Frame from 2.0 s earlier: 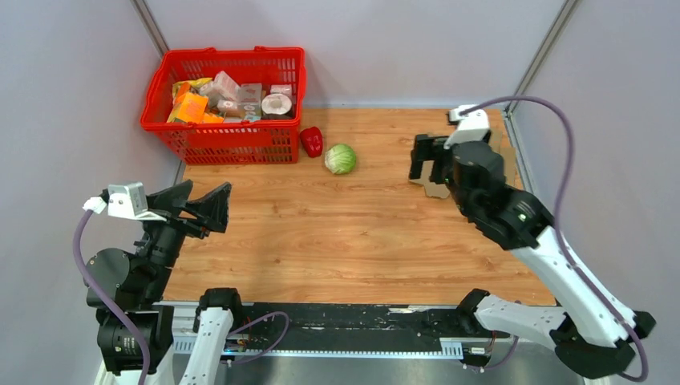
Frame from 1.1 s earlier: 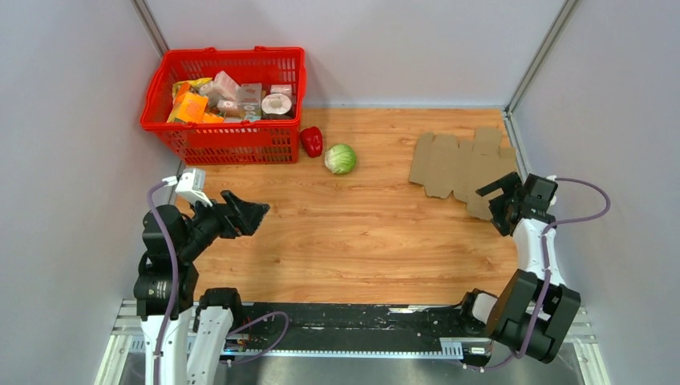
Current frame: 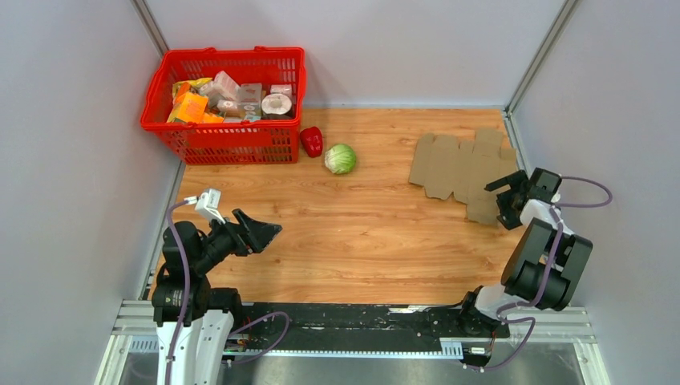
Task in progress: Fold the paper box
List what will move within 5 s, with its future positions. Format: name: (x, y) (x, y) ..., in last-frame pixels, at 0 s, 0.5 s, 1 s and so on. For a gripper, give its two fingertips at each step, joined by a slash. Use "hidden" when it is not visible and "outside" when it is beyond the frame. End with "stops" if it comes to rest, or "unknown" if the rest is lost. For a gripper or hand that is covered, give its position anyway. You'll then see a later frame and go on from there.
brown cardboard box blank: (465, 172) (465, 172) (465, 172) (467, 151) (385, 171) (326, 218) (326, 258) (333, 254) stops
robot's left gripper: (262, 227)/(280, 225) (262, 231)/(280, 228) (261, 231)/(279, 229) (260, 231)/(278, 228) (231, 219)/(254, 216) (197, 221)/(228, 217) (254, 217)/(275, 213) (281, 204)/(295, 203) (291, 206)/(306, 206) (302, 209)/(302, 209) (304, 205)/(304, 205)
robot's right gripper: (487, 188)/(499, 215) (498, 194)/(507, 219) (505, 203)/(506, 206) (506, 155)/(506, 156) (420, 121)/(420, 121) (368, 202)/(368, 202) (366, 216)/(366, 216) (366, 209)/(366, 209) (364, 207)/(365, 207) (361, 208)/(368, 205) (337, 198)/(346, 188)

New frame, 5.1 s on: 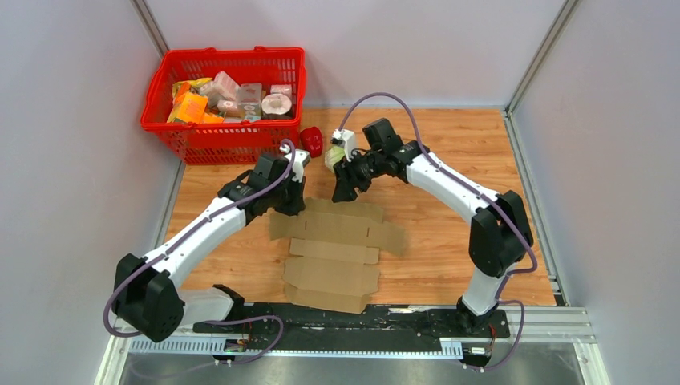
robot's left gripper: (304, 207)/(304, 207) (304, 207)/(304, 207) (305, 206)/(306, 206) (321, 194)/(326, 194) (296, 211)/(309, 210) (283, 231)/(284, 231) (284, 232)/(285, 232) (299, 229)/(299, 229) (307, 235)/(308, 235) (281, 218)/(297, 217) (290, 205)/(305, 206)
robot's right gripper: (335, 199)/(342, 189) (327, 208)/(330, 203) (330, 209)/(331, 209) (331, 208)/(331, 208) (332, 206)/(332, 206) (333, 206)/(333, 206) (332, 205)/(332, 204) (331, 204)/(331, 204) (330, 211)/(331, 211) (330, 203)/(330, 203) (327, 208)/(327, 208)

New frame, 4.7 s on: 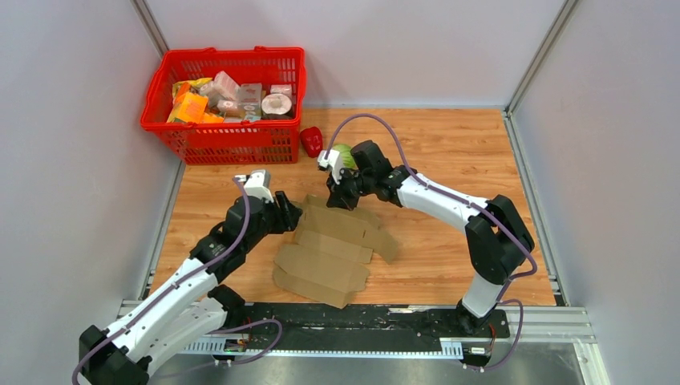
brown cardboard box blank: (330, 249) (329, 255) (328, 259) (328, 254) (340, 233) (347, 227) (347, 230) (347, 231) (347, 230) stops
robot's left gripper: (286, 210)/(301, 209) (293, 200)/(307, 202) (293, 214)/(305, 216) (298, 214)/(298, 214) (301, 200)/(301, 200) (309, 197)/(309, 197) (311, 200)/(311, 200) (308, 202)/(308, 202) (304, 206)/(307, 206) (256, 216)/(273, 214) (275, 230)/(285, 229)
robot's right gripper: (328, 204)/(329, 204) (324, 214)/(324, 214) (323, 215)/(323, 215) (324, 215)/(325, 210) (343, 186)/(372, 170) (332, 175)/(360, 186) (330, 178)/(340, 194) (333, 187)/(337, 195) (334, 191)/(334, 191) (339, 199)/(340, 199) (341, 197)/(341, 197)

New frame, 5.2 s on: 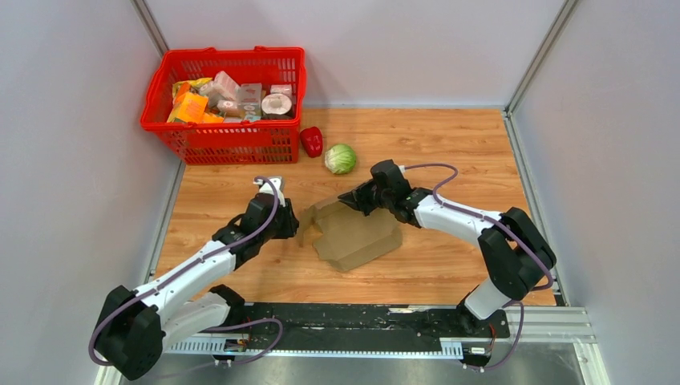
robot's left gripper: (291, 223)/(298, 223) (307, 222)/(313, 223) (300, 227)/(307, 228) (309, 233)/(316, 234) (312, 232)/(318, 234) (293, 227)/(309, 231) (308, 216)/(322, 222) (312, 219)/(327, 223) (316, 211)/(325, 212) (317, 209)/(317, 209) (319, 211)/(319, 211)

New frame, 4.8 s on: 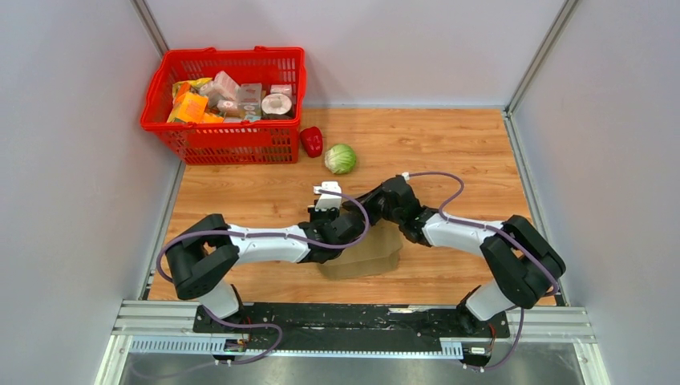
brown cardboard box blank: (360, 238) (358, 244) (355, 249) (339, 247) (328, 247) (327, 247) stops
robot's left gripper: (318, 210)/(318, 210) (318, 214)/(318, 214) (314, 219)/(317, 219) (297, 219)/(297, 219) (287, 221)/(287, 221) (285, 220)/(285, 220) (285, 223)/(285, 223) stops
robot's right gripper: (344, 205)/(344, 205) (345, 208)/(345, 208) (343, 211)/(344, 212) (350, 210)/(373, 216) (346, 201)/(364, 200) (337, 206)/(346, 210) (340, 201)/(344, 205) (342, 200)/(352, 209) (361, 223)/(361, 223) (361, 230)/(361, 230) (349, 229)/(349, 229)

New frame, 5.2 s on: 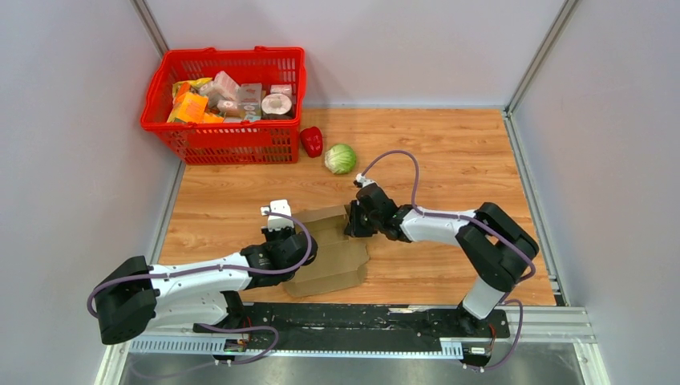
robot's right gripper: (346, 232)/(346, 232) (351, 235)/(356, 235) (374, 225)/(388, 222) (367, 221)/(372, 219) (357, 231)/(357, 231) (346, 243)/(357, 240) (373, 213)/(391, 211) (370, 230)/(381, 226) (348, 233)/(358, 226) (339, 235)/(349, 227) (340, 234)/(350, 227)

